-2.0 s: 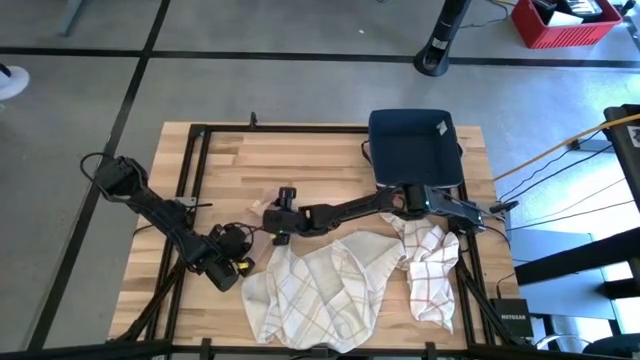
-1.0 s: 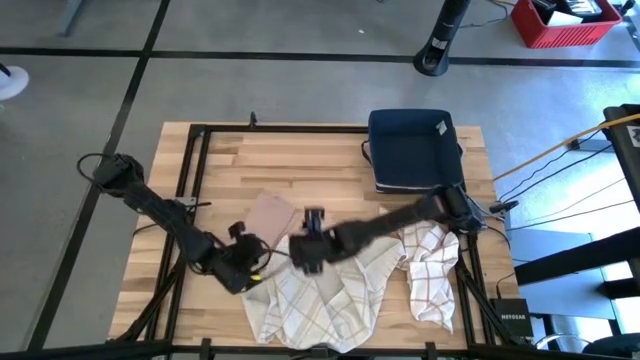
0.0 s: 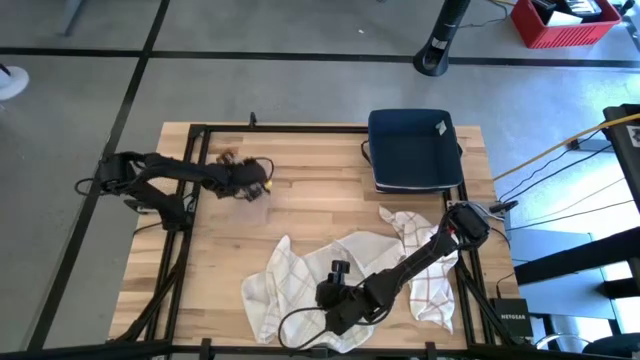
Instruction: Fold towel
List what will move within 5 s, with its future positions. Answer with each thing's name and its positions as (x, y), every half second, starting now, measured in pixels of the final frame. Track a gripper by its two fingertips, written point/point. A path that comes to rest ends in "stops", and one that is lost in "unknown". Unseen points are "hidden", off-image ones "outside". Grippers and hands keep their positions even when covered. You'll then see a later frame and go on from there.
folded pink cloth: (248, 195) (246, 192) (236, 179) (221, 165) stops
robot's left gripper: (246, 170)/(247, 171) (261, 180)/(262, 181) (245, 184)/(245, 185) (228, 168)/(229, 169) (255, 171)/(256, 172) (270, 233)/(270, 234) (272, 244)/(272, 245) (270, 245)/(273, 253) (271, 250)/(273, 257) (271, 251)/(272, 258) (277, 256)/(278, 264)

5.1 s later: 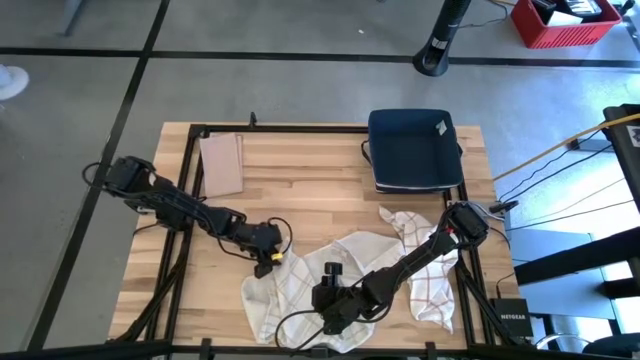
white towel with pale plaid stripes: (320, 290) (320, 290) (321, 291) (321, 291) (321, 291) (321, 291) (323, 279) (332, 262) (337, 250) stops
robot's left gripper: (279, 257)/(280, 265) (286, 256)/(286, 256) (283, 259)/(283, 259) (281, 268)/(281, 268) (281, 268)/(281, 268) (284, 267)/(283, 268) (276, 251)/(277, 259) (276, 246)/(278, 255) (290, 266)/(292, 276) (264, 243)/(269, 252) (292, 272)/(294, 282)
robot's right gripper: (313, 302)/(314, 287) (318, 286)/(319, 270) (305, 254)/(304, 238) (293, 260)/(289, 244) (292, 266)/(288, 252) (289, 259)/(289, 258) (308, 228)/(308, 228) (328, 185)/(328, 184) (332, 178)/(332, 178) stops

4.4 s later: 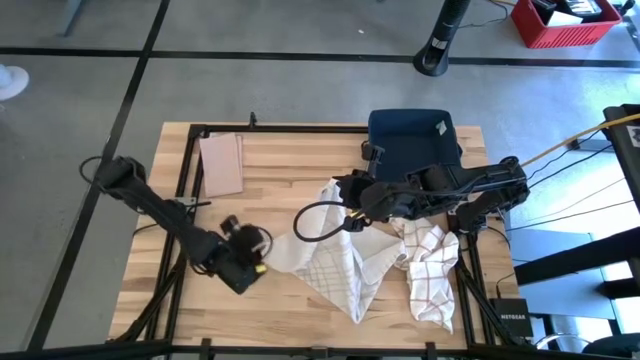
white towel with pale plaid stripes: (335, 250) (334, 249) (333, 248) (333, 248) (333, 249) (333, 249) (333, 249) (332, 248) (331, 247) (322, 223) (294, 159)
robot's left gripper: (260, 239)/(265, 248) (291, 283)/(292, 293) (262, 209)/(269, 216) (251, 219)/(257, 226) (267, 235)/(271, 244) (271, 227)/(274, 235) (274, 226)/(277, 234) (272, 226)/(272, 227) (263, 222)/(263, 222) (240, 185)/(240, 185) (198, 123)/(198, 123)
robot's right gripper: (334, 179)/(334, 178) (335, 179)/(335, 178) (335, 180)/(335, 180) (335, 186)/(335, 186) (334, 189)/(335, 189) (334, 185)/(334, 185) (334, 186)/(334, 185) (334, 186)/(334, 185) (334, 182)/(334, 182) (338, 152)/(339, 151) (368, 95)/(369, 94)

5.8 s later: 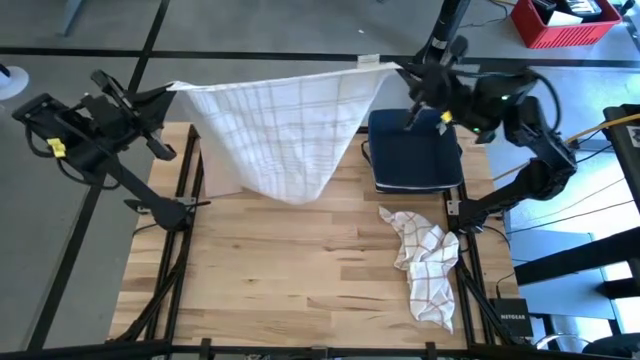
white towel with pale plaid stripes: (287, 127) (289, 128) (292, 128) (303, 133) (351, 151) (351, 172) (345, 188) stops
robot's left gripper: (172, 88)/(173, 88) (199, 121)/(200, 121) (195, 131)/(195, 131) (135, 55)/(135, 55) (169, 84)/(169, 84) (236, 133)/(241, 141) (280, 169)/(283, 181) (316, 176)/(318, 186) (321, 170)/(323, 177) (327, 176)/(327, 184) (326, 179)/(326, 181)
robot's right gripper: (393, 63)/(394, 62) (398, 126)/(398, 126) (394, 122)/(394, 122) (413, 23)/(413, 23) (382, 35)/(383, 35) (359, 118)/(359, 117) (355, 216)/(355, 216) (350, 234)/(350, 234) stops

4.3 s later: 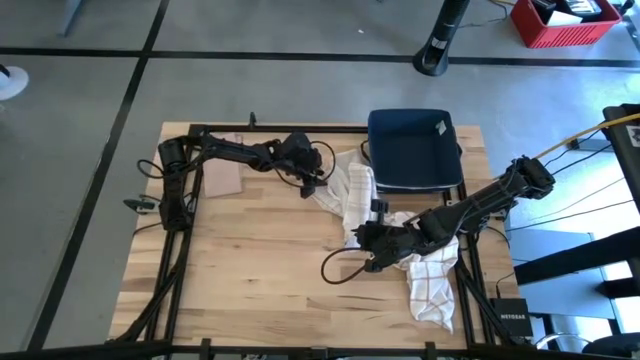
white towel with pale plaid stripes: (347, 192) (347, 192) (340, 192) (322, 193) (280, 188) (303, 169) (302, 141) (294, 114) (296, 130) (299, 188) (299, 228)
robot's left gripper: (326, 177)/(326, 184) (326, 176)/(327, 183) (322, 180)/(322, 180) (269, 166)/(269, 166) (185, 126)/(185, 126) (181, 100)/(181, 100) (176, 52)/(176, 52) (178, 32)/(178, 33) (191, 118)/(191, 118) (226, 208)/(226, 208) (246, 272)/(246, 272)
robot's right gripper: (352, 232)/(352, 232) (352, 232)/(352, 231) (351, 228)/(352, 228) (353, 194)/(353, 193) (396, 122)/(396, 122) (438, 81)/(438, 81) (422, 32)/(423, 32) outside (382, 101)/(382, 100) (373, 210)/(373, 210) (357, 270)/(357, 270)

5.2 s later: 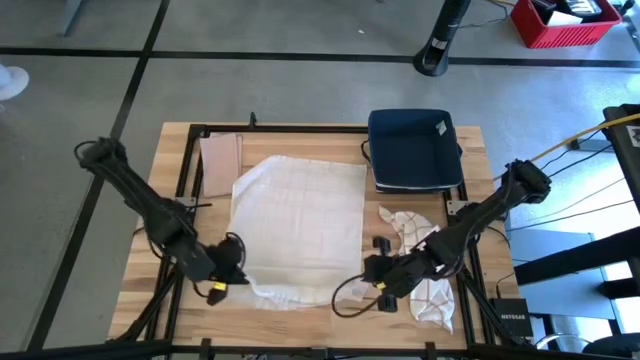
white towel with pale plaid stripes: (298, 233) (298, 235) (298, 235) (298, 235) (305, 237) (307, 245) stops
robot's left gripper: (248, 282)/(248, 282) (241, 283)/(242, 291) (256, 222)/(261, 230) (257, 233)/(261, 239) (270, 253)/(271, 260) (241, 169)/(248, 175) (244, 182)/(249, 188) (272, 214)/(275, 222) (241, 177)/(245, 184) (240, 185)/(245, 192) (272, 199)/(275, 206)
robot's right gripper: (360, 280)/(360, 280) (373, 282)/(375, 274) (338, 236)/(342, 223) (320, 227)/(324, 215) (340, 248)/(341, 236) (335, 258)/(335, 245) (327, 254)/(328, 241) stops

